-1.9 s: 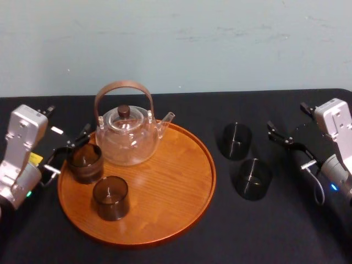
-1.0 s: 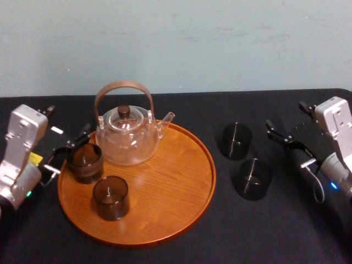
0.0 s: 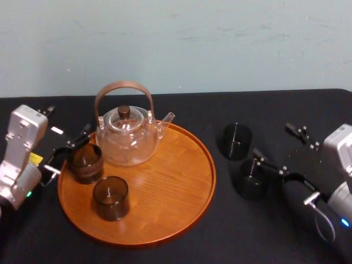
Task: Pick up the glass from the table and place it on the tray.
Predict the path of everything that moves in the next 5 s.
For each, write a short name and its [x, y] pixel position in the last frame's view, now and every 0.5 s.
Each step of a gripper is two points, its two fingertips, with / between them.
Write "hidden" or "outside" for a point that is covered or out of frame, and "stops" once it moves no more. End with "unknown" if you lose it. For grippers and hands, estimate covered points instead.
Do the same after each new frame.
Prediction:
smoky brown glass cup: [254, 179] [254, 179] [254, 179] [254, 179] [254, 178] [254, 177] [254, 175] [253, 174] [252, 173] [248, 169] [225, 159]
robot's right gripper: [256, 149]/[286, 127] [249, 167]/[278, 144] [253, 178]/[282, 156] [252, 186]/[280, 166] [252, 187]/[280, 169] [248, 182]/[275, 164] [239, 176]/[265, 158] [235, 174]/[260, 156] [236, 173]/[259, 157] [233, 170]/[256, 153] [205, 163]/[228, 141]

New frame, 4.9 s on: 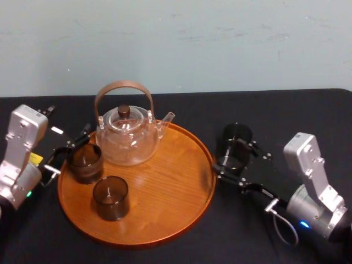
smoky brown glass cup: [233, 158] [194, 164] [177, 175] [161, 186] [156, 192] [156, 197] stops
robot's right gripper: [213, 163]/[236, 142] [174, 171]/[195, 146] [150, 185]/[169, 158] [141, 194]/[160, 167] [140, 200]/[159, 173] [141, 200]/[159, 173] [140, 201]/[160, 172] [155, 169]/[178, 139] [215, 143]/[243, 120] [256, 147]/[286, 132] [251, 149]/[279, 135]

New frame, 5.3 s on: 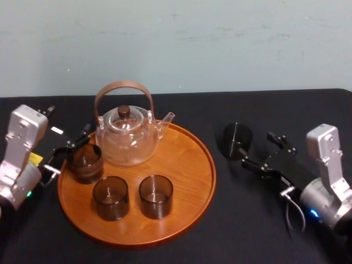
smoky brown glass cup: [237, 141] [237, 141] [237, 141] [238, 140] [239, 139] [239, 139] [239, 138] [240, 135] [226, 135] [212, 134] [198, 134]
robot's right gripper: [241, 148]/[268, 134] [233, 143]/[259, 128] [227, 137]/[252, 123] [224, 136]/[248, 122] [225, 135]/[249, 121] [226, 134]/[248, 122] [226, 134]/[248, 122] [226, 130]/[248, 117] [222, 125]/[244, 111] [201, 128]/[222, 111] [182, 133]/[203, 115]

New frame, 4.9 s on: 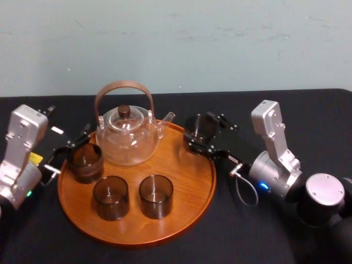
smoky brown glass cup: [200, 134] [190, 137] [183, 142] [179, 146] [178, 150] [179, 154] [179, 155] stops
robot's right gripper: [185, 132]/[206, 114] [175, 136]/[196, 118] [169, 140]/[190, 122] [165, 145]/[185, 127] [164, 149]/[184, 130] [164, 153]/[184, 134] [165, 155]/[184, 137] [165, 156]/[184, 137] [166, 153]/[188, 132] [169, 147]/[191, 126] [188, 132]/[212, 112]

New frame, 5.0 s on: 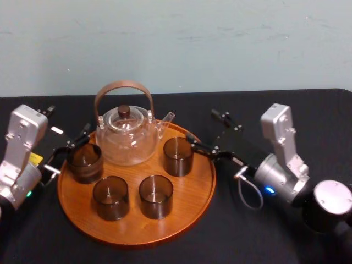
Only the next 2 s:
robot's right gripper: [188, 132]/[212, 112] [222, 129]/[248, 111] [242, 134]/[270, 119] stops

